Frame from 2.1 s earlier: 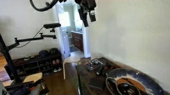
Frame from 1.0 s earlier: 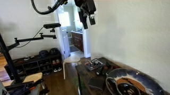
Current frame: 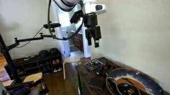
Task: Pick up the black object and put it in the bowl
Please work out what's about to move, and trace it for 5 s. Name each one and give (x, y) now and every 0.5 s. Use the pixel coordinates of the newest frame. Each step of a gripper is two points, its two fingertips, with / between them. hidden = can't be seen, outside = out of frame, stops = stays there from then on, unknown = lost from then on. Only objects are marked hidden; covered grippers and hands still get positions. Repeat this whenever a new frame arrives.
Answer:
gripper: (97, 47)/(91, 45) (98, 47)/(91, 45) (99, 51)/(92, 49) (101, 59)/(93, 56) (101, 60)/(94, 56) (102, 65)/(94, 61) (103, 69)/(95, 65) (102, 70)/(93, 68) (103, 72)/(93, 70) (103, 73)/(93, 71) (102, 73)/(97, 72)

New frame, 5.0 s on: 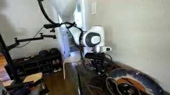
gripper: (102, 73)/(97, 72) (102, 73)/(98, 72) (106, 66)/(101, 65) (110, 63)/(101, 62) (107, 66)/(97, 64) (105, 70)/(95, 67) (105, 69)/(95, 67) (106, 69)/(97, 66) (108, 70)/(98, 67) (108, 70)/(98, 68) (106, 70)/(98, 68)

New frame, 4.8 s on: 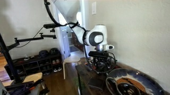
gripper: (108, 70)/(98, 68) (104, 71)/(99, 69) (104, 70)/(99, 69) (104, 70)/(100, 69) (107, 68)/(102, 67) (106, 69)/(97, 67) (103, 71)/(93, 68) (102, 73)/(92, 70) (101, 74)/(93, 73) (100, 75)/(95, 74) (100, 74)/(96, 73)

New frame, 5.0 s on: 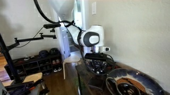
black cylindrical object: (99, 71) (99, 73) (98, 74) (98, 75) (98, 75) (98, 75) (98, 75) (98, 75) (99, 73) (99, 71) (102, 69)
gripper: (100, 74)/(96, 73) (103, 73)/(98, 72) (99, 79)/(94, 78) (101, 76)/(92, 75) (104, 73)/(92, 72) (104, 73)/(93, 71) (103, 74)/(92, 71) (102, 75)/(93, 72) (100, 75)/(95, 74) (101, 74)/(96, 72) (105, 68)/(100, 67)

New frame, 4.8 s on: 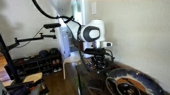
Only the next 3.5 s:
black cylindrical object: (100, 69) (104, 69) (109, 68) (115, 70) (120, 73) (122, 76) stops
gripper: (103, 70)/(98, 69) (109, 67)/(104, 66) (116, 67)/(110, 66) (123, 69)/(117, 68) (125, 74)/(119, 72) (127, 76)/(121, 74) (129, 73)/(118, 70) (124, 65)/(112, 62)

